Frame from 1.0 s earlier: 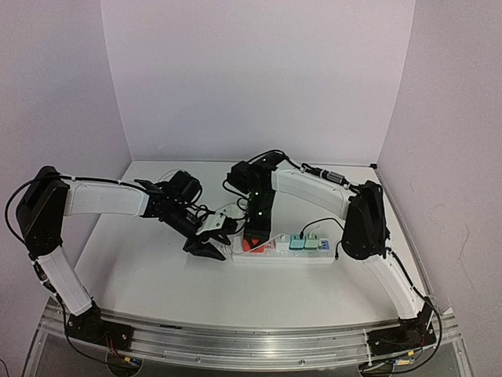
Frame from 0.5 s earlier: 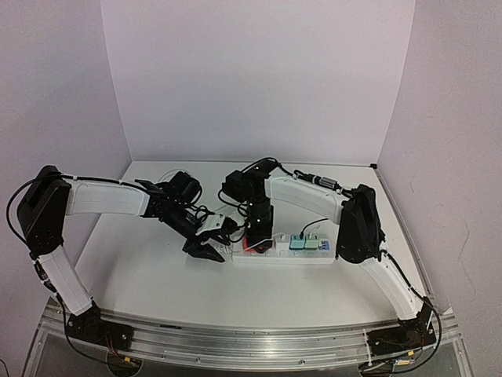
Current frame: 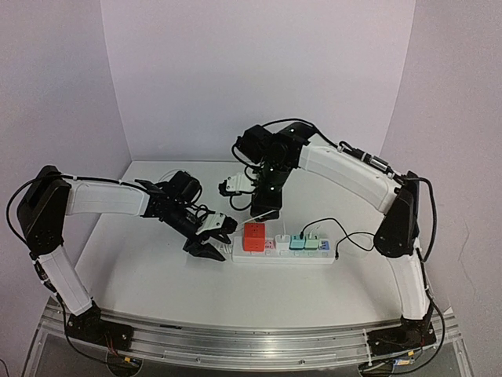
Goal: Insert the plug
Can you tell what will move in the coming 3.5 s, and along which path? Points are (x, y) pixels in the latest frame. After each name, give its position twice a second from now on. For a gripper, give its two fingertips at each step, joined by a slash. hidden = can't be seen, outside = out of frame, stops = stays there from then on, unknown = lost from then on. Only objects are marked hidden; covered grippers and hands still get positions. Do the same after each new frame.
robot's left gripper: (229, 243)/(224, 259) (229, 243)/(223, 259) (226, 244)/(221, 260) (225, 242)/(221, 258) (207, 205)/(209, 219) (140, 187)/(158, 191) (124, 215)/(147, 214) (121, 217)/(144, 215)
robot's right gripper: (258, 221)/(259, 194) (247, 219)/(249, 209) (249, 239)/(251, 232) (242, 226)/(245, 217) (276, 175)/(284, 167) (372, 194)/(392, 194) (377, 225)/(396, 228) (376, 222)/(394, 226)

